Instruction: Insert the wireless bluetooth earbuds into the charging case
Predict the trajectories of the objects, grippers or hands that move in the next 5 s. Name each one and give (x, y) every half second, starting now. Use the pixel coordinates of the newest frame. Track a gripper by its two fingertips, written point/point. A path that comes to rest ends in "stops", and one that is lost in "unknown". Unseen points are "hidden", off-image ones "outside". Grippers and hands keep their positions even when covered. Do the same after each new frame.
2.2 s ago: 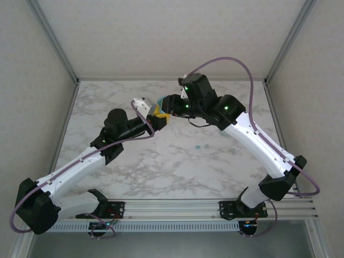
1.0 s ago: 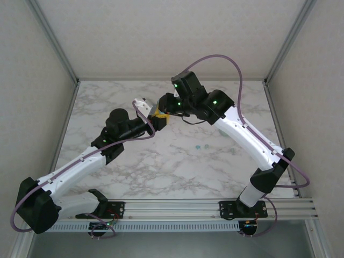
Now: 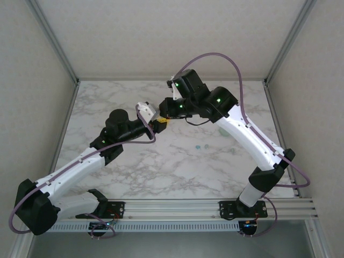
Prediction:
blue charging case: hidden hidden (168, 114) (169, 115) (169, 114) (164, 112) (160, 110) stops
robot's left gripper: (163, 111)/(168, 117) (165, 115)/(168, 121) (165, 115)/(169, 121) (166, 118)/(170, 123) (166, 116)/(170, 122) (161, 115)/(166, 120) stops
robot's right gripper: (161, 113)/(163, 113) (165, 114)/(168, 114) (164, 117)/(167, 117) (163, 116)/(169, 116) (161, 113)/(169, 114) (207, 111)/(214, 112) (197, 142)/(203, 143) (192, 144)/(198, 146) (190, 149)/(196, 149) (190, 151)/(196, 152) (191, 152)/(197, 151)

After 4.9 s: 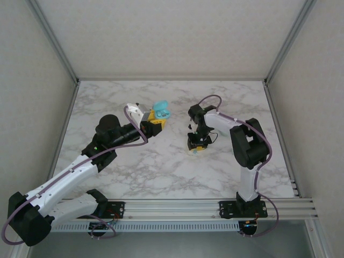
blue charging case: (161, 110) (162, 110) (162, 111) (164, 113) (165, 115) stops
blue earbud: (160, 114) (160, 115) (160, 116) (161, 117) (163, 119) stops
blue earbud: (195, 152) (195, 152) (195, 152) (185, 137) (175, 123) (170, 117) stops
robot's left gripper: (159, 113)/(163, 118) (159, 114)/(163, 119) (159, 114)/(163, 119) (157, 114)/(161, 118) (162, 118)/(166, 124) stops
robot's right gripper: (191, 151)/(196, 151) (192, 152)/(196, 152) (193, 152)/(196, 152) (183, 126)/(185, 126) (174, 116)/(176, 117) (171, 116)/(172, 117) (171, 116)/(172, 117) (170, 117)/(172, 118) stops

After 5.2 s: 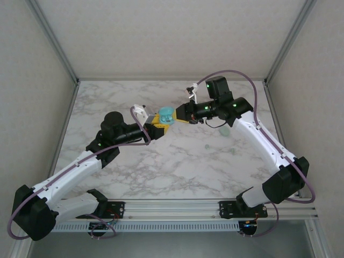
blue charging case: (167, 116) (166, 114) (166, 113) (166, 114) (167, 114) (166, 115) (165, 116) (174, 117) (175, 123) stops
robot's left gripper: (164, 118)/(167, 124) (163, 117)/(167, 122) (164, 116)/(167, 122) (164, 115)/(167, 120) (164, 114)/(168, 119) (164, 112)/(168, 118) (162, 112)/(168, 120) (151, 112)/(161, 121) (136, 112)/(151, 119) (134, 111)/(150, 118) (134, 110)/(152, 117)
robot's right gripper: (172, 118)/(174, 119) (176, 116)/(180, 117) (172, 96)/(178, 100) (167, 105)/(173, 109) (167, 113)/(172, 119) (166, 113)/(168, 117) (167, 114)/(168, 116) (176, 111)/(177, 114) (177, 123)/(179, 125) (174, 120)/(178, 123) (197, 113)/(206, 115)

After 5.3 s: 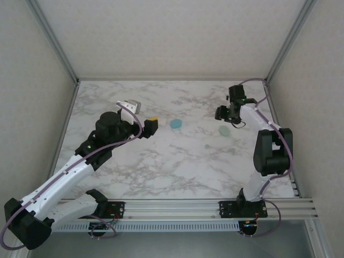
pale green charging case: (224, 131) (224, 131) (224, 131) hidden hidden (191, 120) (186, 120) (184, 119) (185, 117) (188, 115) (188, 114)
robot's left gripper: (136, 110)/(154, 117) (137, 109)/(155, 116) (138, 110)/(156, 117) (138, 110)/(156, 117) (138, 111)/(156, 117) (153, 106)/(165, 108) (172, 108)/(180, 111) (180, 115)/(186, 117) (183, 115)/(186, 115) (184, 110)/(186, 109) (184, 110)/(186, 110)
robot's right gripper: (217, 118)/(227, 120) (218, 128)/(230, 129) (218, 133)/(228, 134) (218, 134)/(227, 134) (216, 133)/(222, 132) (190, 122)/(196, 116) (182, 128)/(187, 120) (180, 126)/(185, 118) (182, 129)/(189, 118) (187, 127)/(194, 114) (185, 122)/(191, 111)

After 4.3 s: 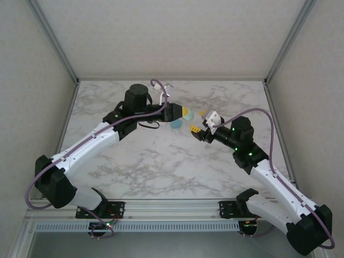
pale green charging case: (188, 115) (188, 114) (188, 113) (187, 114) (182, 117) (180, 119) (181, 119) (177, 117) (175, 117) (173, 119) (171, 120)
robot's left gripper: (184, 111)/(186, 111) (184, 110)/(186, 110) (184, 110)/(186, 110) (180, 109)/(185, 109) (162, 113)/(170, 125) (161, 112)/(169, 124) (161, 108)/(168, 119) (154, 112)/(161, 121) (156, 114)/(162, 123) (161, 117)/(166, 127) (167, 116)/(170, 126)
robot's right gripper: (190, 127)/(197, 115) (185, 124)/(191, 112) (184, 121)/(190, 110) (184, 120)/(188, 111) (181, 122)/(182, 114) (181, 124)/(182, 117) (184, 127)/(185, 120) (178, 122)/(179, 116) (177, 122)/(178, 115) (175, 123)/(175, 116) (174, 126)/(173, 119)

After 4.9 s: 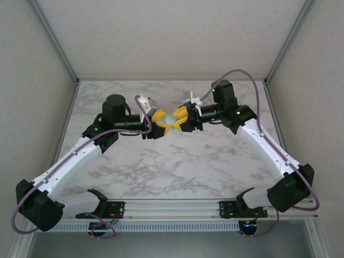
robot's right gripper: (174, 125)/(173, 119) (174, 126)/(173, 119) (174, 129)/(173, 119) (175, 127)/(175, 120) (175, 126)/(175, 119) (175, 126)/(174, 119) (175, 127)/(175, 117) (179, 122)/(183, 111) (175, 127)/(180, 119) (175, 123)/(181, 115) (175, 111)/(183, 104)

